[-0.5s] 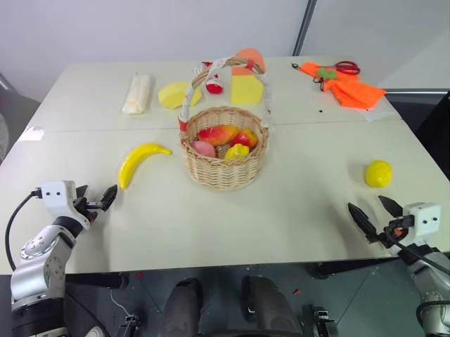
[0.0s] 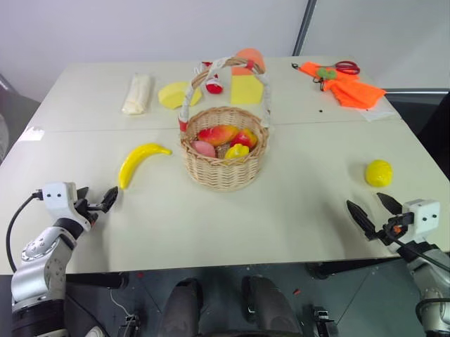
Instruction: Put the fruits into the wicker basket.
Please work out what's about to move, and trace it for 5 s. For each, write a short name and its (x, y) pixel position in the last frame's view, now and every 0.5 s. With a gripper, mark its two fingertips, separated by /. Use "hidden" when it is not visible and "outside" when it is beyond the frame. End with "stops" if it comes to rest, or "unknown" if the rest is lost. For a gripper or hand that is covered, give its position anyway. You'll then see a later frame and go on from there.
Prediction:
yellow banana: (137, 158) (137, 158) (137, 158) (137, 161) (177, 145) (236, 118) (232, 124) (228, 129) (226, 131) stops
yellow lemon: (378, 173) (378, 173) (378, 173) (381, 174) (384, 175) (381, 174) (381, 174) (381, 174) (374, 168) (234, 126) (210, 133)
left gripper: (117, 186)/(89, 187) (131, 176)/(106, 173) (146, 165)/(123, 160) (138, 176)/(135, 163) (177, 153)/(166, 143) (241, 134)/(230, 120) (254, 157)/(244, 137) (268, 181)/(257, 153) (254, 181)/(241, 155) (185, 169)/(169, 151) (188, 167)/(171, 149)
right gripper: (347, 200)/(376, 192) (305, 203)/(327, 181) (263, 206)/(277, 169) (262, 204)/(275, 164) (271, 190)/(285, 152) (286, 180)/(303, 147) (322, 178)/(342, 156) (358, 176)/(380, 165) (360, 170)/(380, 165) (223, 136)/(244, 119) (217, 148)/(239, 121)

